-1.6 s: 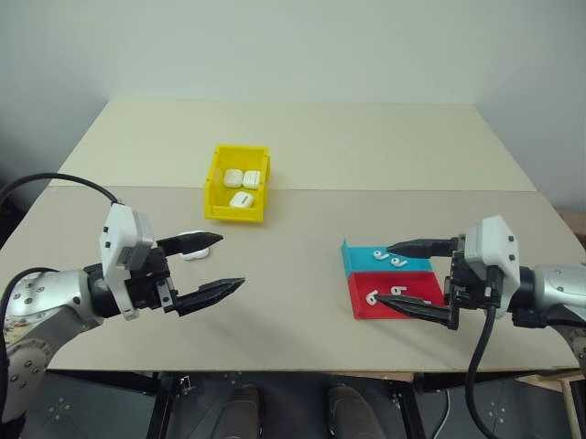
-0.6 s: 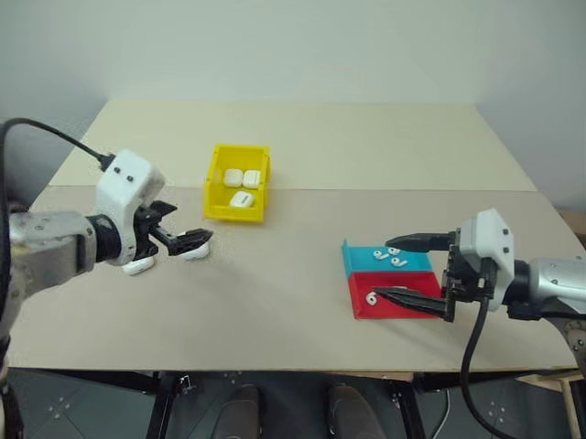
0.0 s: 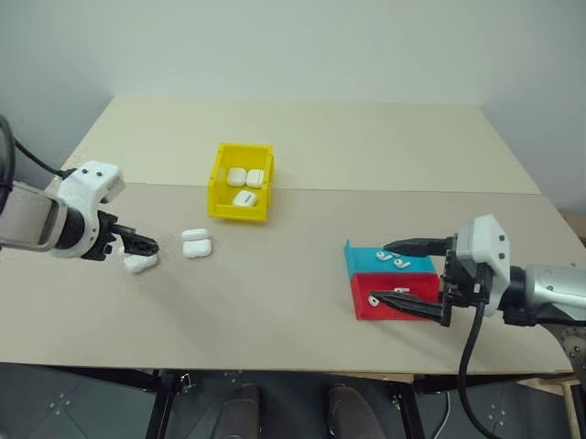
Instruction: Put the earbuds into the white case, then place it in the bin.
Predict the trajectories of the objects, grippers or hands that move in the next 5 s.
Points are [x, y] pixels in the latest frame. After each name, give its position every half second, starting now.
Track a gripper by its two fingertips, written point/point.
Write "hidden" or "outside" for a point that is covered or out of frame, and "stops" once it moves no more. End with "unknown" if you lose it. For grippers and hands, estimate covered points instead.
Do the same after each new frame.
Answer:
white earbud charging case: [196, 243] [196, 243] [196, 243] [196, 243] [196, 243] [196, 243] [196, 243] [196, 243] [197, 241] [194, 226] [194, 167]
left gripper: [119, 225]/[159, 249] [142, 229]/[180, 247] [166, 233]/[202, 245] [181, 236]/[217, 243] [181, 237]/[219, 240] [183, 238]/[222, 241] [184, 239]/[223, 243] [185, 241]/[224, 244] [184, 240]/[221, 243] [179, 227]/[214, 229] [179, 172]/[216, 177]

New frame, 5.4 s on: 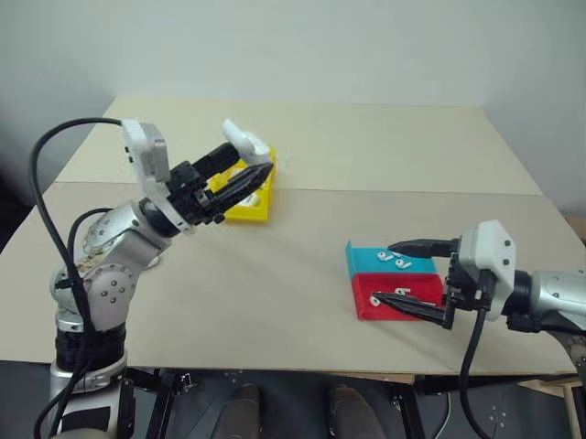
white earbud charging case: [247, 145] [263, 171] [276, 184] [303, 196] [315, 205] [312, 207] [310, 208] [307, 209] [306, 209] [306, 208] [313, 205]
white earbud: [372, 298] [372, 298] [372, 298] [372, 298] [372, 298] [372, 298] [372, 298] hidden hidden [367, 275] [383, 173]
left gripper: [238, 145]/[274, 163] [254, 168]/[287, 201] [266, 179]/[300, 217] [293, 189]/[323, 230] [306, 197]/[335, 238] [303, 200]/[332, 241] [301, 201]/[331, 240] [298, 201]/[328, 240] [297, 202]/[328, 241] [297, 200]/[327, 240] [305, 198]/[332, 238]
right gripper: [387, 248]/[372, 294] [391, 249]/[378, 296] [396, 248]/[385, 293] [407, 257]/[402, 302] [400, 258]/[389, 296] [384, 271]/[380, 302] [375, 282]/[375, 304] [371, 288]/[373, 304] [370, 294]/[372, 303] [364, 269]/[363, 281] [380, 165]/[374, 177]

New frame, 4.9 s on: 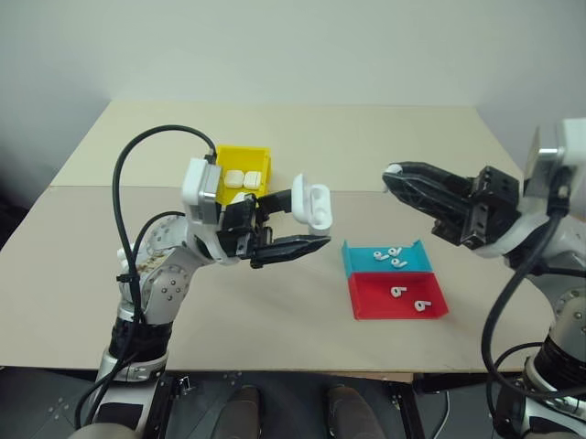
white earbud charging case: [311, 205] [319, 206] [322, 209] [324, 211] [315, 207] [309, 208] stops
white earbud: [392, 173] [346, 173] [339, 184] [331, 198] [322, 195] [314, 195] stops
white earbud: [381, 255] [381, 255] [381, 255] [381, 255] [381, 255] [381, 255] [380, 255] [377, 253] [375, 252] [372, 233] [367, 197]
left gripper: [303, 198]/[331, 238] [310, 199]/[336, 240] [314, 202]/[339, 242] [318, 205]/[341, 244] [307, 200]/[333, 240] [299, 201]/[329, 239] stops
right gripper: [389, 166]/[383, 177] [343, 165]/[337, 177] [337, 173]/[330, 189] [338, 178]/[325, 207] [387, 155]/[372, 197] [369, 227]/[372, 244] [372, 240]/[378, 257] [371, 244]/[375, 259] [371, 248]/[373, 258] [371, 228]/[370, 238] [366, 191]/[361, 204]

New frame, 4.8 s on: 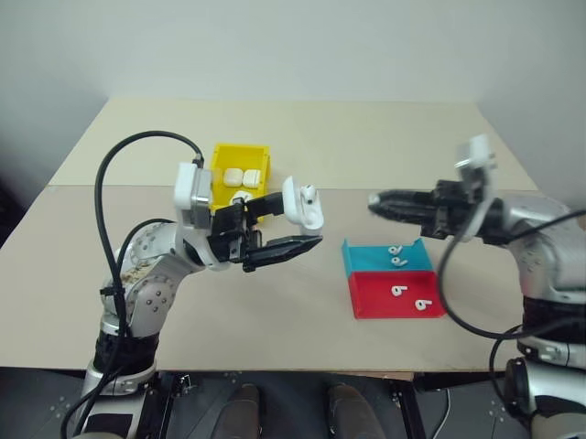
white earbud charging case: [303, 206] [313, 206] [321, 208] [325, 211] [329, 214] [334, 218] [334, 221] [334, 220] [333, 219] [321, 204] [284, 166]
white earbud: [309, 193] [319, 194] [327, 196] [332, 198] [335, 205] [339, 213] [339, 219] [338, 217] [338, 215] hidden hidden
white earbud: [374, 200] [356, 193] [340, 197] [337, 208] [341, 216] [343, 224] [342, 230] [342, 228] [342, 226] hidden hidden
left gripper: [295, 200]/[323, 238] [305, 201]/[331, 238] [313, 203]/[338, 240] [318, 206]/[342, 243] [323, 208]/[346, 244] [328, 210]/[349, 244] [328, 213]/[348, 244] [327, 211]/[347, 243] [326, 209]/[347, 241] [314, 196]/[336, 225] [273, 163]/[301, 180]
right gripper: [373, 195]/[368, 207] [355, 186]/[350, 199] [339, 188]/[332, 202] [337, 200]/[328, 214] [333, 201]/[326, 214] [322, 199]/[319, 207] [312, 199]/[311, 204] [303, 195]/[301, 200] [293, 191]/[291, 197] [312, 185]/[311, 190] [330, 184]/[329, 188]

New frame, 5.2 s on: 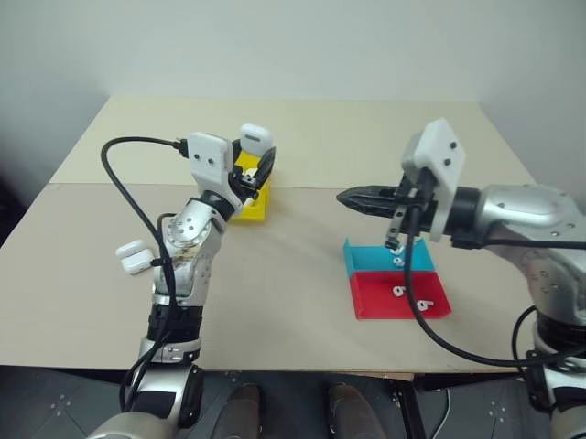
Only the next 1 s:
white earbud charging case: [256, 140] [242, 166] [236, 184]
left gripper: [242, 140]/[275, 146] [227, 165]/[257, 167] [217, 164]/[255, 179]
right gripper: [337, 195]/[336, 198] [326, 193]/[325, 197] [332, 209]/[332, 212]

